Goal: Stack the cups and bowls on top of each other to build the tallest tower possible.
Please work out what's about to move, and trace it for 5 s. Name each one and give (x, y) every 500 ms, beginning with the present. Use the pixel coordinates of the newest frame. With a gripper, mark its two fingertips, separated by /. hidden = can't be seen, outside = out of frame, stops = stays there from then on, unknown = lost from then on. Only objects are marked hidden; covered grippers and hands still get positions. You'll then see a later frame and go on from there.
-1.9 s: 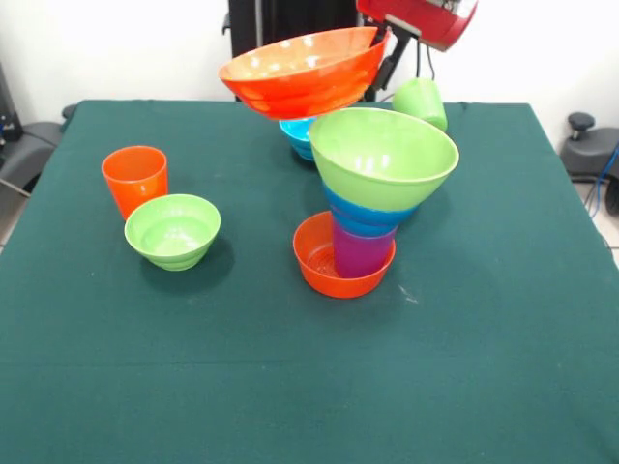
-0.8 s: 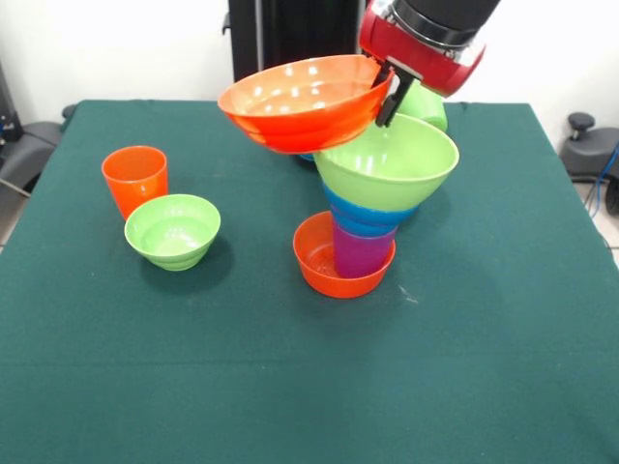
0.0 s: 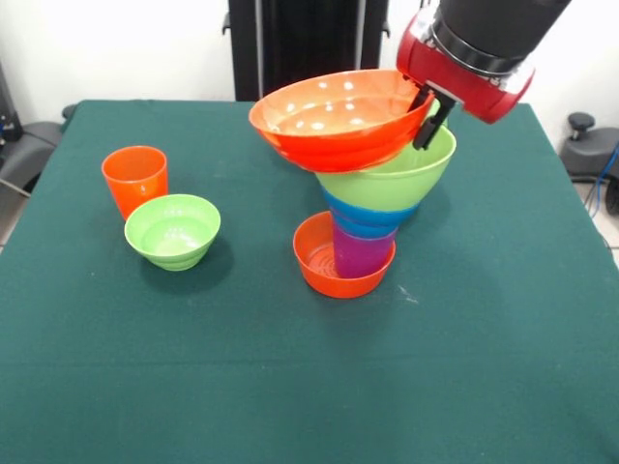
large orange bowl: (341, 119) (355, 124) (351, 133) (348, 139) (355, 140) (368, 137) (371, 114) (359, 91) (353, 84) (350, 83) (349, 89)
large green bowl: (381, 159) (380, 159) (374, 162) (369, 165) stops
gripper: (411, 146)/(411, 146) (426, 154)/(426, 154) (423, 165)/(423, 165) (416, 170)/(416, 170) (421, 168)/(421, 168) (440, 164)/(440, 164) (442, 141)/(442, 141) (426, 114)/(426, 114) (420, 109)/(420, 109) (418, 109)/(418, 109) (417, 114)/(417, 114)

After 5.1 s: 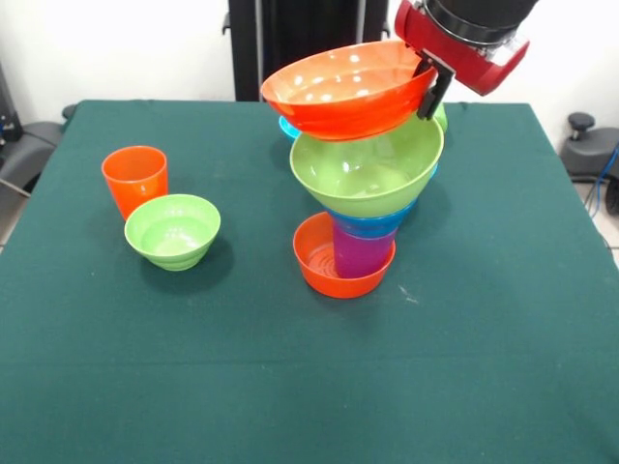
large orange bowl: (348, 90) (343, 98) (339, 108) (337, 109) (333, 112) (330, 118) (330, 120) (335, 121) (343, 128) (349, 127) (350, 125)
gripper: (416, 115)/(416, 115) (410, 124)/(410, 124) (403, 137)/(403, 137) (402, 137)/(402, 137) (397, 142)/(397, 142) (394, 147)/(394, 147) (391, 154)/(391, 154) (394, 161)/(394, 161) (409, 179)/(388, 162) (412, 189)/(381, 164) (412, 189)/(381, 165)

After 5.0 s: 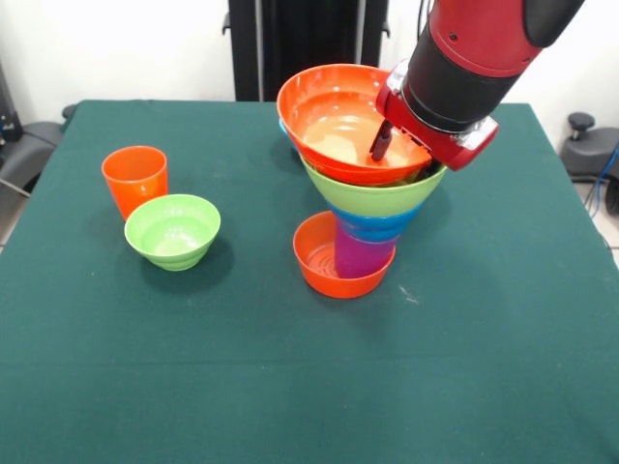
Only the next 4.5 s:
large orange bowl: (350, 125) (350, 125) (357, 129) (366, 131) (370, 134) stops
gripper: (412, 189)/(381, 165) (412, 189)/(381, 165) (417, 175)/(385, 150) (429, 130)/(395, 103) (438, 107)/(402, 80) (439, 106)/(402, 79) (411, 94)/(373, 67) (286, 52)/(247, 20) (198, 59)/(153, 26) (274, 127)/(219, 103)

